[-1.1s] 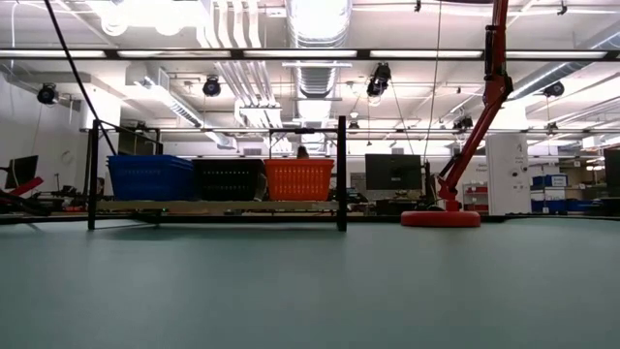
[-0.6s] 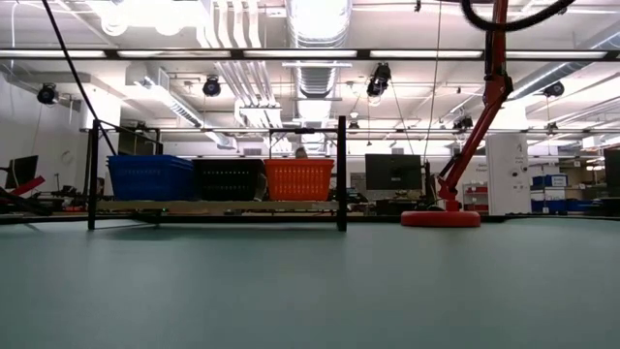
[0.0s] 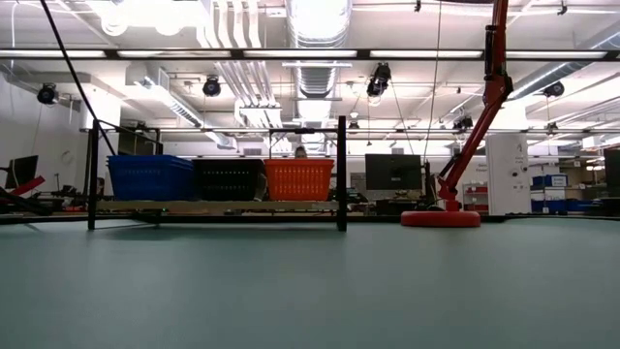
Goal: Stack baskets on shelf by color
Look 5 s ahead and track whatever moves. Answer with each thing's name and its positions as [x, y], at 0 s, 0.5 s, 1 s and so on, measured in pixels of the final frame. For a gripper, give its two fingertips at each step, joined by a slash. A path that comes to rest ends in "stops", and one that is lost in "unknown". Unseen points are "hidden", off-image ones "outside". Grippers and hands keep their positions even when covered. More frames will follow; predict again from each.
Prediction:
orange plastic basket: hidden hidden hidden [593, 165] [478, 122] [334, 69] [303, 105] [302, 137] [300, 151] [296, 170] [295, 174]
robot's right gripper: outside outside outside outside [474, 98]/[474, 98] [293, 39]/[293, 39] [264, 101]/[264, 101] [274, 130]/[274, 130] [272, 143]/[273, 142] [260, 117]/[264, 117] [198, 65]/[198, 65]

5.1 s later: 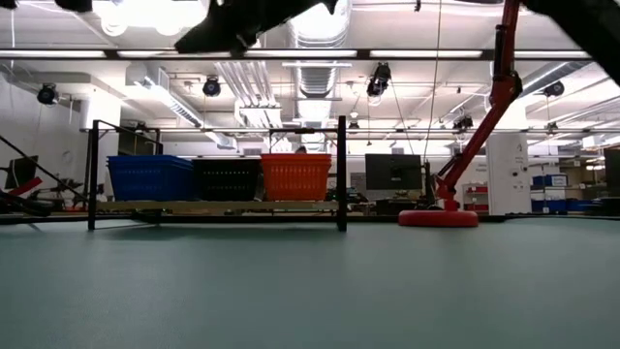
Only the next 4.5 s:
robot's left gripper: outside outside [131, 0]/[131, 0] [133, 4]/[133, 4] stops
robot's right gripper: [182, 48]/[182, 48] outside outside [488, 61]/[488, 61] [491, 68]/[490, 68] [498, 106]/[498, 106] stops

